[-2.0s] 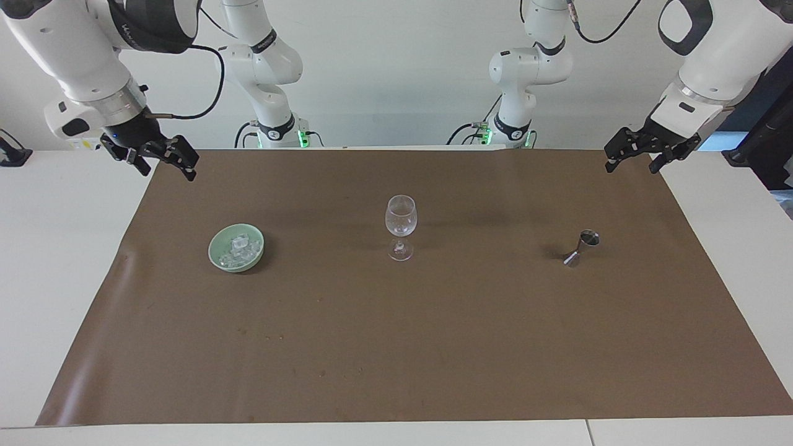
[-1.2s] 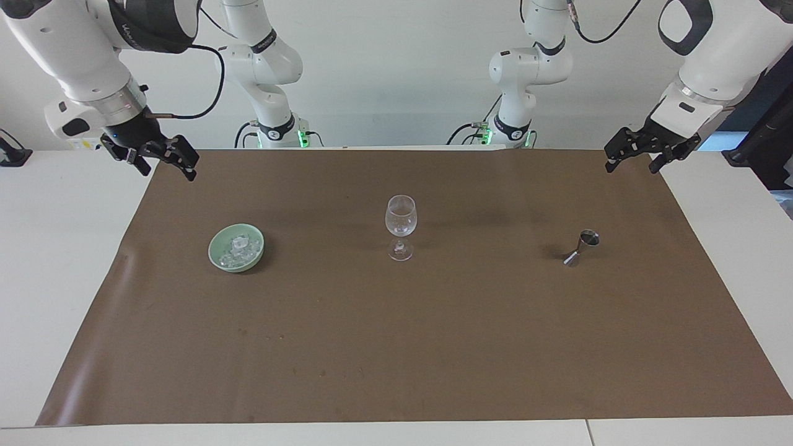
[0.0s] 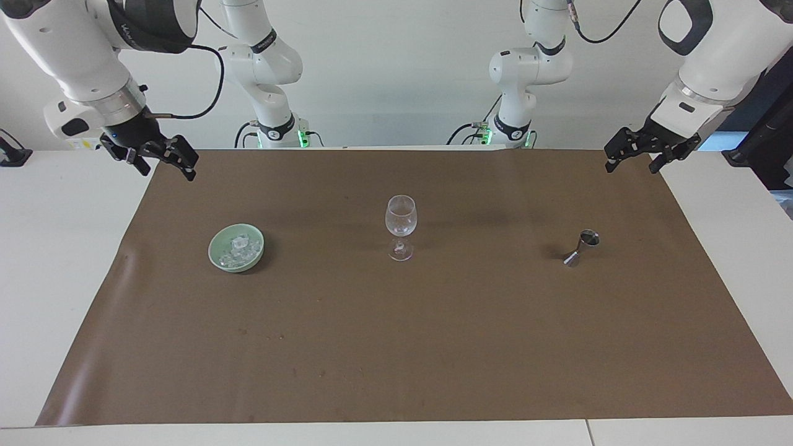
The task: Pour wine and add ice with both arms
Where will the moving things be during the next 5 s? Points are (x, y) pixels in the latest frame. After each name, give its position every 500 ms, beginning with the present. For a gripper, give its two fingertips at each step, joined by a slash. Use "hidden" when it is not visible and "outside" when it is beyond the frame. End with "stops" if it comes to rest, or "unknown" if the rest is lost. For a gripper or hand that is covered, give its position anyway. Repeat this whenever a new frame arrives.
robot's left gripper: (611, 169)/(652, 169) (612, 171)/(653, 171) (612, 201)/(653, 201) (615, 235)/(649, 230) (633, 252)/(640, 227) (619, 248)/(615, 219) (632, 248)/(618, 219) (641, 260)/(619, 232) (614, 256)/(593, 229) (598, 260)/(575, 235) (593, 265)/(568, 241)

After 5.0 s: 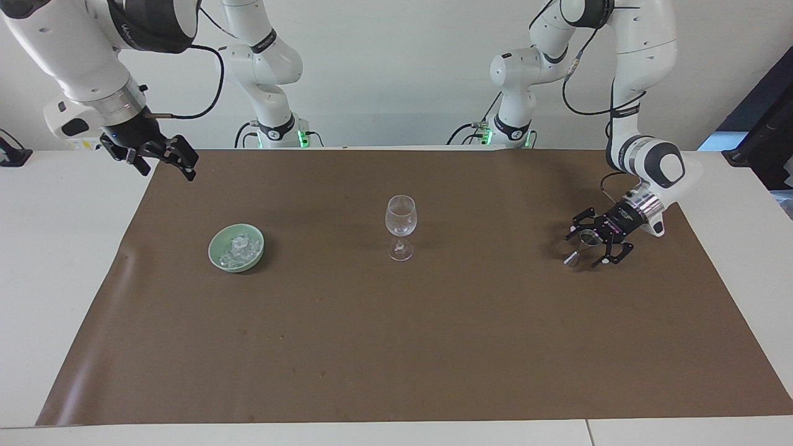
metal jigger: (581, 248) (582, 248) (590, 246) (576, 228) (536, 213) (484, 202) (450, 193) (438, 197) (434, 203) stops
robot's left gripper: (593, 265)/(568, 241) (588, 264)/(572, 248) (586, 258)/(580, 252) (580, 238)/(574, 232) (537, 224)/(531, 218) (481, 215)/(477, 208) (449, 205)/(446, 198) (438, 209)/(436, 203) stops

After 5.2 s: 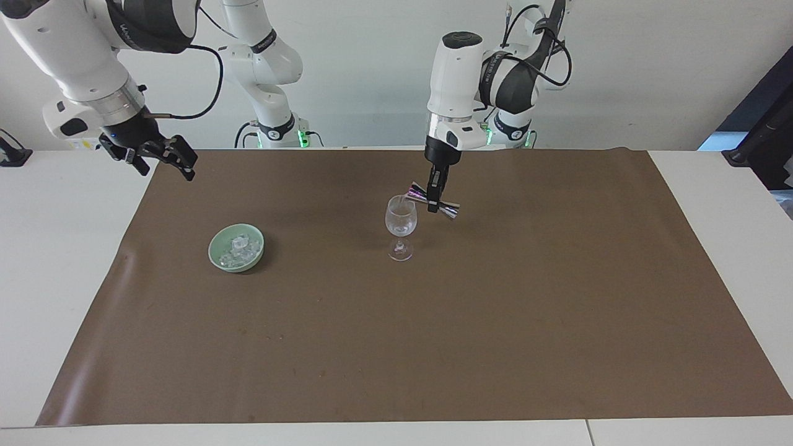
metal jigger: (432, 201) (434, 201) (431, 201) (428, 202) (436, 203) (471, 214) (539, 232) (593, 259) (601, 271) stops
robot's left gripper: (433, 211)/(434, 207) (436, 212)/(438, 208) (435, 212)/(437, 208) (430, 212)/(434, 209) (428, 208)/(430, 204) (464, 224)/(462, 217) (543, 246)/(537, 239) (595, 272)/(588, 266) (606, 287)/(598, 282) stops
robot's right gripper: (147, 172)/(190, 177) (148, 172)/(191, 177) (149, 173)/(193, 177) (150, 173)/(193, 177) (153, 184)/(196, 185) (198, 214)/(238, 209) (217, 241)/(253, 231) (225, 243)/(253, 235) (232, 244)/(255, 237) (229, 244)/(252, 237) (232, 243)/(248, 239)

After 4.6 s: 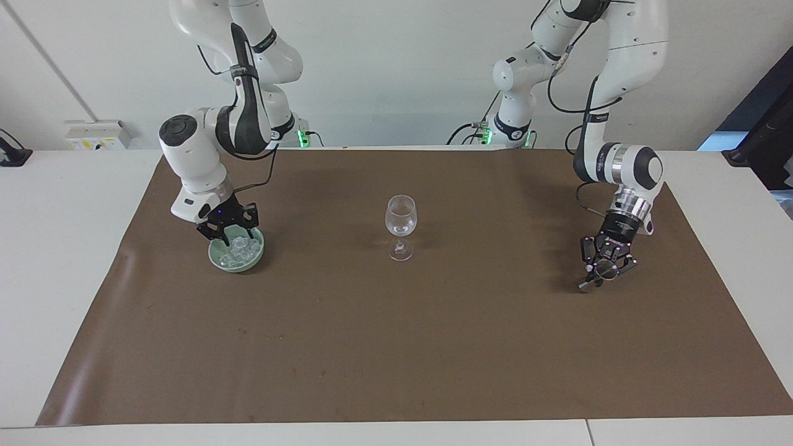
clear ice cube: (240, 242) (240, 242) (240, 242) (239, 242) (239, 242) (254, 225) (280, 207) (355, 188) (397, 196) (402, 201) (403, 216)
robot's left gripper: (599, 286)/(591, 282) (600, 285)/(592, 281) (600, 283)/(584, 276) (616, 276)/(581, 260) (596, 268)/(566, 248) (617, 260)/(592, 238) (660, 250)/(646, 228) (643, 246)/(652, 224) (595, 233)/(625, 219) (608, 180)/(649, 174) (607, 164)/(648, 162)
robot's right gripper: (229, 244)/(251, 237) (232, 243)/(248, 239) (231, 243)/(246, 239) (232, 243)/(244, 239) (234, 243)/(243, 240) (231, 232)/(241, 229) (271, 204)/(282, 201) (354, 186)/(364, 185) (392, 194)/(402, 193) (398, 199)/(408, 198) (397, 205)/(407, 204)

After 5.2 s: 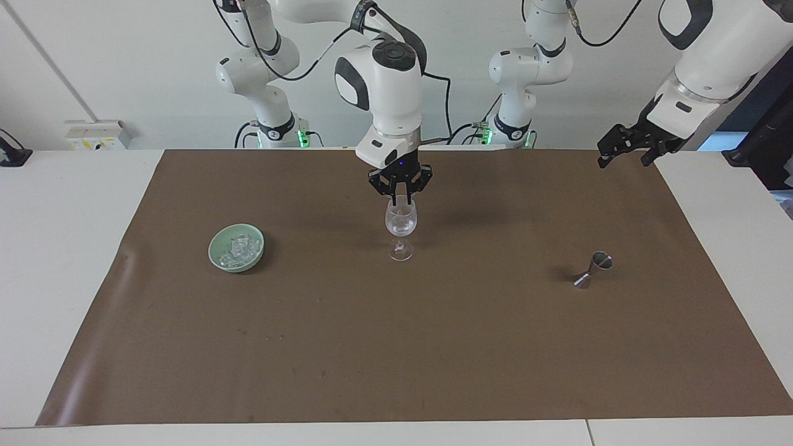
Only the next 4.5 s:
robot's right gripper: (395, 204)/(408, 202) (378, 188)/(396, 188) (272, 182)/(298, 182) (195, 172)/(241, 173) (173, 169)/(219, 170) (165, 169)/(210, 170) (158, 174)/(203, 175) stops

